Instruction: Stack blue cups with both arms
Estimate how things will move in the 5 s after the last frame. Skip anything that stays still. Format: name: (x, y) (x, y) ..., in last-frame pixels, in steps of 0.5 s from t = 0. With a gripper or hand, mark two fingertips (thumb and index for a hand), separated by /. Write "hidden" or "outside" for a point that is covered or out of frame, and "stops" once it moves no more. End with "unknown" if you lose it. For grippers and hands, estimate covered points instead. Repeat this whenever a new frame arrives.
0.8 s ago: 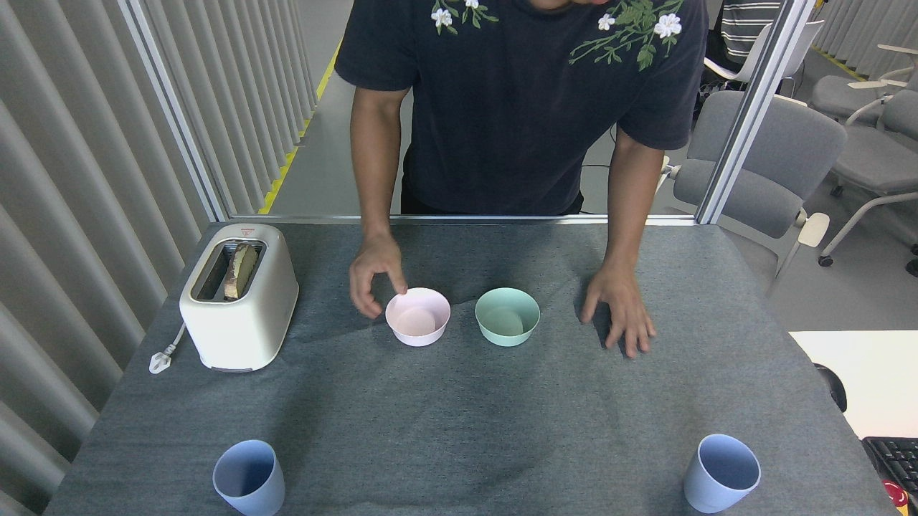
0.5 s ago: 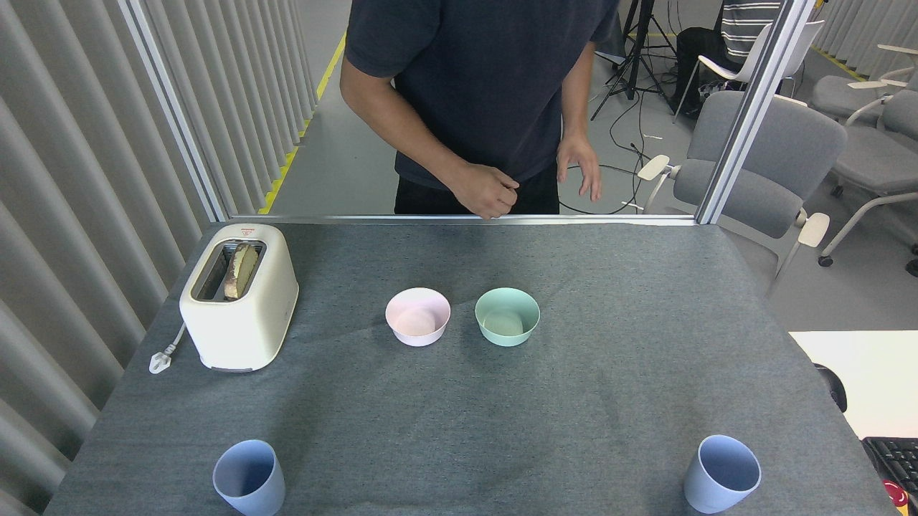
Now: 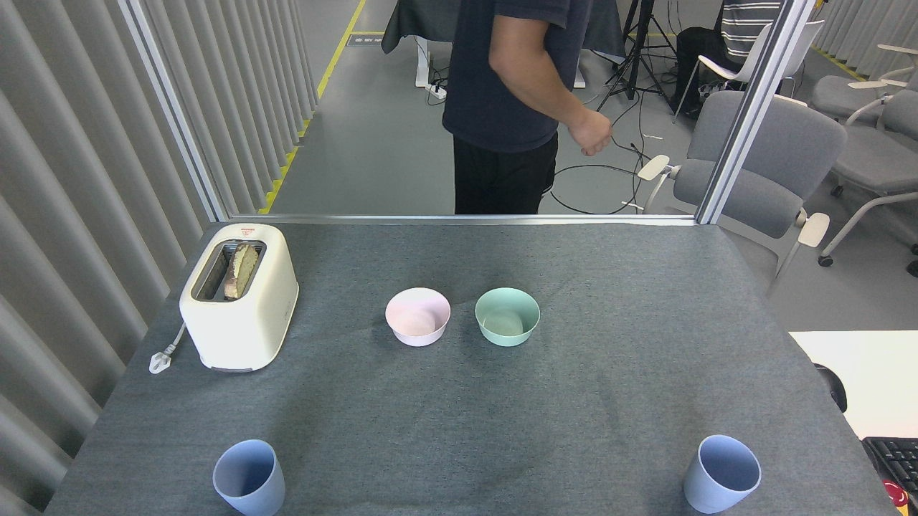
blue cup: (250, 479) (250, 479) (250, 476) (303, 468) (405, 448) (434, 443) (434, 448) stops
left gripper: outside outside (224, 479)/(288, 474) (282, 468)/(338, 463) (378, 448)/(436, 450) (406, 440)/(464, 446) (405, 439)/(465, 451) (381, 458)/(444, 476) outside outside outside
hand on the left: (610, 129)/(604, 142) (723, 103)/(719, 116) (800, 98)/(795, 115) (820, 113)/(815, 132) (872, 131)/(865, 152) outside outside outside outside outside outside

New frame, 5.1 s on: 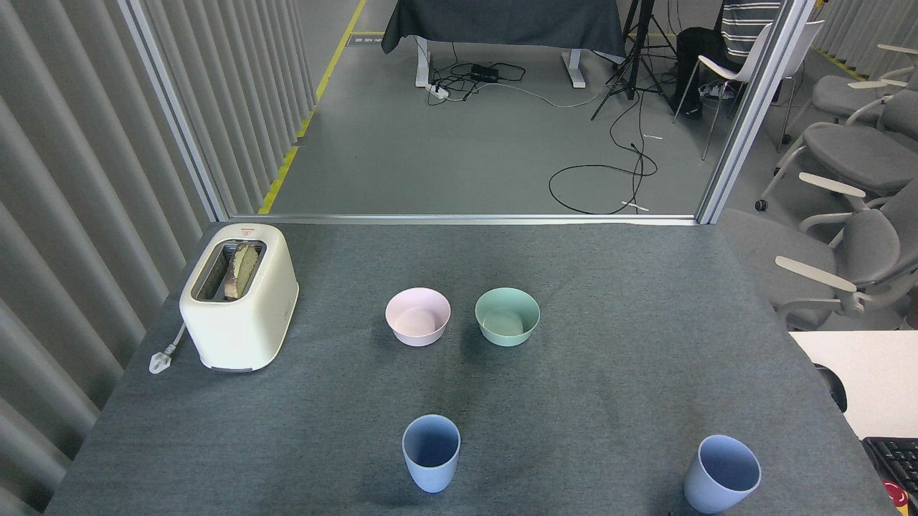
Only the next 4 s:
blue cup: (721, 474) (722, 473) (722, 467) (710, 451) (611, 408) (472, 378) (439, 405) (431, 416) (431, 421)
right gripper: outside (690, 499)/(760, 510) (687, 474)/(756, 486) (674, 453)/(736, 465) (577, 412)/(635, 417) (442, 390)/(501, 385) (410, 420)/(471, 409) (403, 431)/(464, 418) (403, 435)/(463, 422)

